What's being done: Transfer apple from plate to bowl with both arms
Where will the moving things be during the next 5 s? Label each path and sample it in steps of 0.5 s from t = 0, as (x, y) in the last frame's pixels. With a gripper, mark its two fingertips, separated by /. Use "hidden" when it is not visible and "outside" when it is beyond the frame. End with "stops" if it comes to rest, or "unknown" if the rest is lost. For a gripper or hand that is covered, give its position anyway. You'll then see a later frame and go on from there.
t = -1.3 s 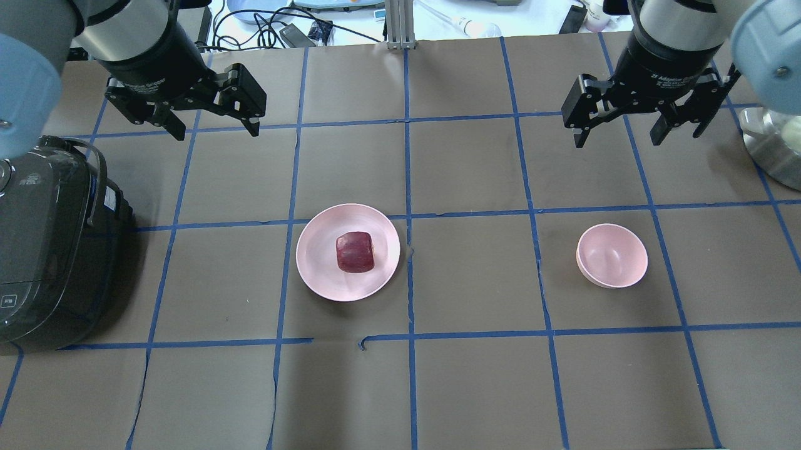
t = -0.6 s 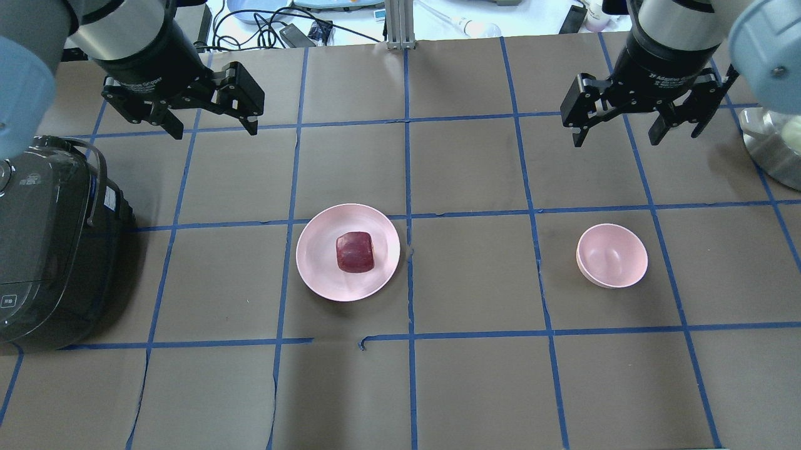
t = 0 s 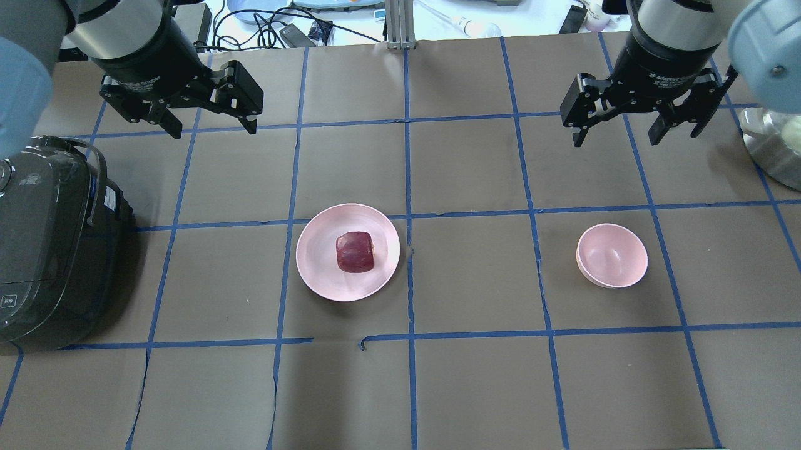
red apple: (354, 251) (354, 251) (354, 251) (354, 251) (354, 251) (354, 251) (354, 251) (353, 243) (348, 215) (335, 184) (335, 177)
small pink bowl: (612, 255) (612, 255) (612, 255) (612, 255) (612, 255) (612, 255) (612, 255) (612, 255) (611, 255) (602, 243) (565, 217)
robot's left gripper: (184, 133)/(253, 129) (181, 130)/(250, 125) (181, 129)/(250, 124) (192, 136)/(259, 130) (261, 179)/(320, 166) (315, 229)/(365, 217) (331, 256)/(376, 246) (338, 255)/(372, 248) (333, 219)/(367, 213) (316, 186)/(353, 178) (316, 184)/(353, 174)
robot's right gripper: (579, 141)/(649, 140) (579, 138)/(649, 137) (580, 131)/(649, 130) (581, 131)/(649, 130) (579, 143)/(645, 142) (601, 185)/(658, 185) (616, 215)/(664, 211) (619, 245)/(664, 241) (616, 260)/(647, 258) (628, 253)/(632, 253) (592, 223)/(595, 223)

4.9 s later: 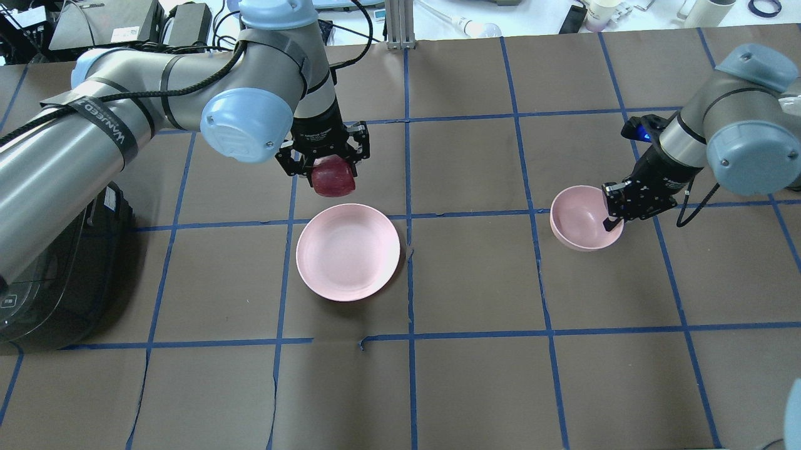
red apple: (333, 176) (343, 178) (381, 187) (423, 197) (440, 214) (455, 232) (468, 248) (466, 253) stops
small pink bowl: (586, 217) (504, 217) (481, 232) (467, 249) stops
robot's left gripper: (316, 183)/(352, 174) (325, 188)/(361, 175) (363, 197)/(395, 176) (408, 214)/(437, 188) (439, 233)/(467, 208) (451, 254)/(478, 231) (452, 262)/(477, 240) (446, 257)/(481, 227) (408, 198)/(451, 170) (338, 148)/(401, 133) (265, 121)/(334, 121)
robot's right gripper: (607, 228)/(610, 228) (528, 224)/(530, 225) (494, 253)/(497, 253) (494, 234)/(510, 236) (545, 198)/(593, 202) (579, 193)/(631, 194) (583, 189)/(636, 190) (585, 185)/(638, 186) (599, 166)/(658, 168) (604, 141)/(670, 146) (580, 142)/(647, 149)

